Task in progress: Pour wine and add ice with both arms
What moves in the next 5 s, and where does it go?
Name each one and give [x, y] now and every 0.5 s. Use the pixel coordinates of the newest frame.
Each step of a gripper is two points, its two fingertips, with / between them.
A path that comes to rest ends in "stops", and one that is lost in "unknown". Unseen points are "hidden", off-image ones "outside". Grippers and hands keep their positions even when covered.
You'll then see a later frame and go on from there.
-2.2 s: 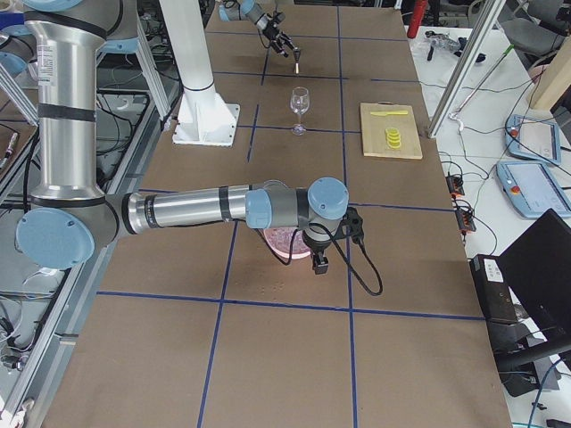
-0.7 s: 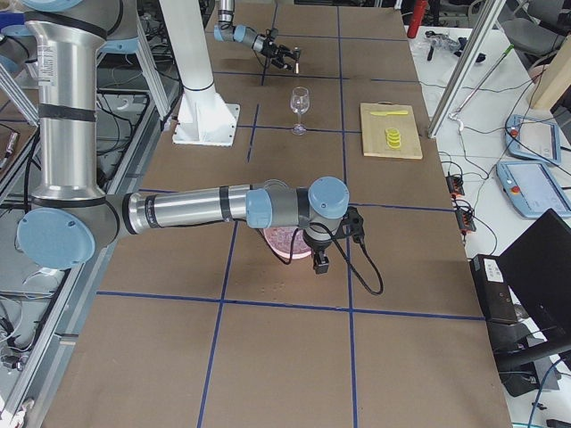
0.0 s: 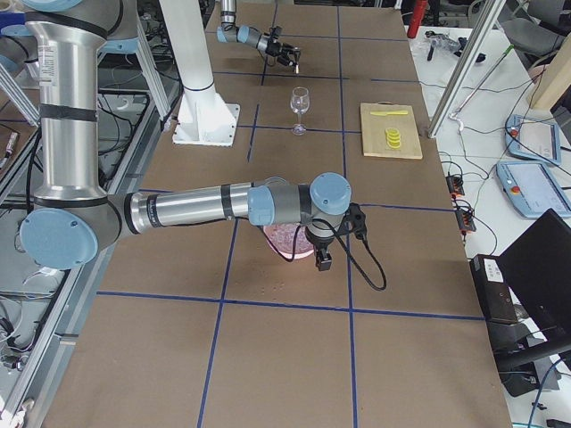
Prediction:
steel jigger: [297, 62] [297, 62] [298, 60] [299, 57] [303, 52] [308, 48] [311, 48] [313, 52] [313, 58] [310, 63] [306, 68]
robot's left gripper: [297, 58]/[294, 67] [299, 60]/[296, 69] [300, 63]/[298, 68] [301, 62]/[300, 63] [307, 57]/[306, 59] [311, 52]/[310, 54] [314, 49]/[312, 51] [317, 58]/[315, 61] [318, 64]/[317, 68] [318, 68]/[316, 72] [312, 77]/[309, 81]
robot's right gripper: [311, 235]/[319, 264] [312, 234]/[320, 263] [313, 233]/[320, 262] [314, 232]/[321, 261] [320, 222]/[326, 251] [321, 218]/[327, 246] stops

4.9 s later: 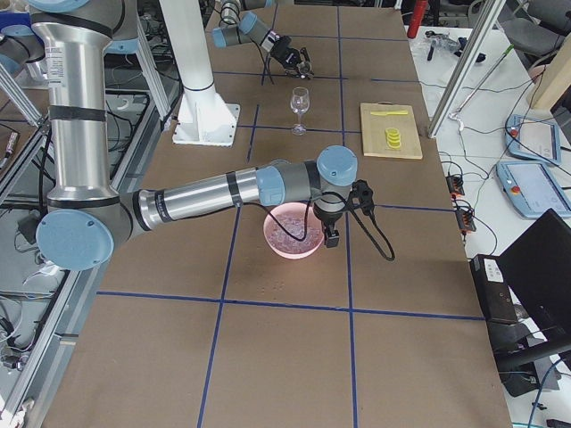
steel jigger: [306, 68] [304, 68] [304, 70] [304, 72] [304, 75] [305, 74] [305, 73] [307, 68] [310, 63] [311, 58] [310, 53]
robot's left gripper: [313, 77]/[310, 81] [311, 76]/[308, 80] [308, 80]/[305, 84] [308, 81]/[305, 84] [311, 79]/[307, 82] [311, 79]/[308, 81] [312, 77]/[308, 80] [318, 69]/[315, 73] [316, 67]/[313, 71] [312, 62]/[310, 65] [312, 55]/[311, 58]

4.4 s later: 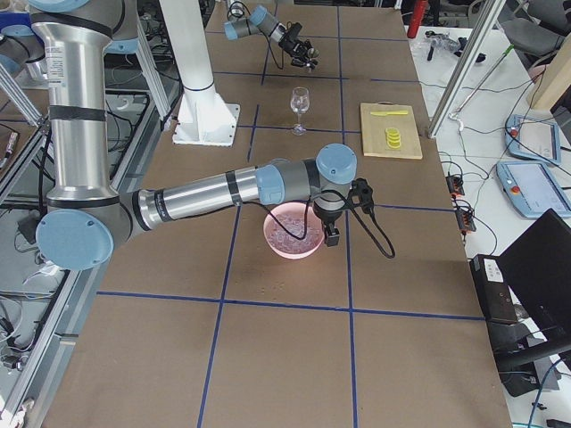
steel jigger: [311, 59] [310, 54] [310, 50] [309, 45] [306, 47] [304, 49] [302, 51] stops
robot's left gripper: [313, 64]/[311, 67] [312, 56]/[311, 59] [312, 52]/[312, 55] [311, 50]/[311, 52] [308, 51]/[308, 53] [306, 53]/[305, 55] [304, 55]/[304, 57] [303, 56]/[303, 58] [302, 56]/[302, 59] [302, 55]/[300, 61] [298, 52]/[294, 61]

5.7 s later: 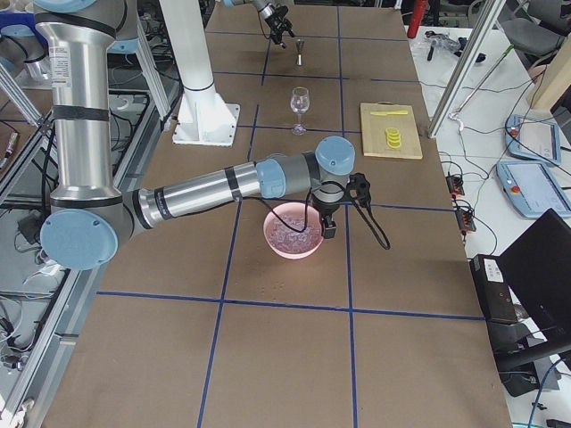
clear ice cube: [294, 237] [294, 237] [294, 237] [294, 237] [294, 237] [300, 217] [308, 195] [306, 156] [303, 116] [301, 89] [300, 93]
robot's left gripper: [290, 41]/[283, 51] [300, 27]/[291, 38] [321, 17]/[312, 28] [329, 15]/[321, 24] stops
robot's right gripper: [318, 207]/[325, 235] [314, 198]/[318, 224] [301, 207]/[303, 231] [290, 220]/[292, 243] [291, 226]/[293, 239] [293, 224]/[293, 231] [308, 188]/[308, 195] [322, 129]/[321, 135] [311, 92]/[310, 97] [304, 83]/[303, 88] [305, 79]/[301, 96]

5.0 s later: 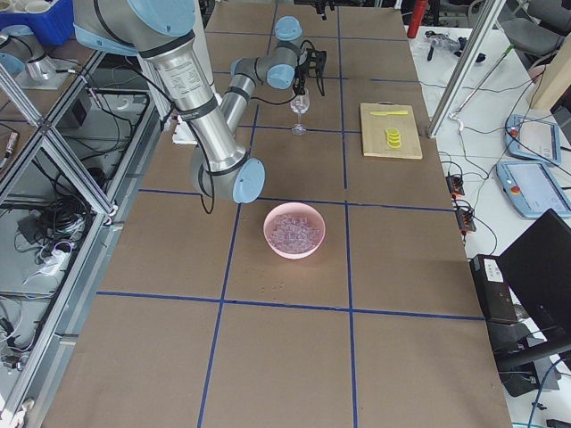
clear ice cube: [300, 94] [300, 99] [300, 104] stops
robot's left gripper: [329, 13]/[322, 22] [329, 14]/[322, 22] [334, 3]/[328, 12] outside/[324, 6] outside/[318, 5] [321, 0]/[316, 8] outside/[314, 7] [312, 1]/[310, 8] [316, 0]/[313, 7] stops
robot's right gripper: [306, 78]/[301, 97] [318, 112]/[315, 133] [335, 172]/[338, 196] [343, 225]/[350, 251] [345, 238]/[355, 265] [347, 239]/[358, 266] [335, 251]/[343, 279] [331, 246]/[338, 274] [334, 241]/[341, 270] [331, 245]/[338, 274] [327, 251]/[333, 281]

